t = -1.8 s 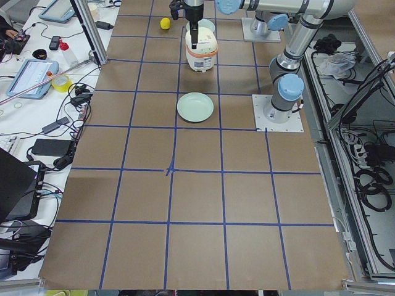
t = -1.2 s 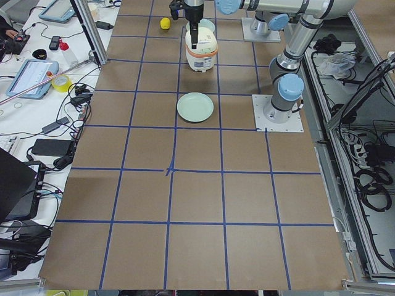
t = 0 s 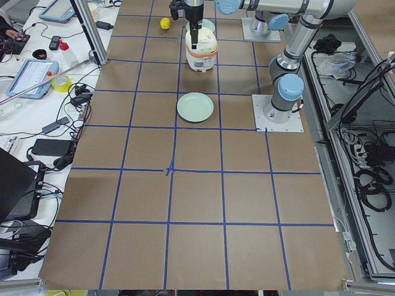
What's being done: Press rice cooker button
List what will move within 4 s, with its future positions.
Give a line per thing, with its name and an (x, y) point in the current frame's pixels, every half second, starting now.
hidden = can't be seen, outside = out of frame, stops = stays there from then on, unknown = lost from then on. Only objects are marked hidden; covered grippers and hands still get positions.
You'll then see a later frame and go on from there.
white rice cooker lid: (202, 40) (202, 38) (202, 37) (203, 34) (207, 31) stops

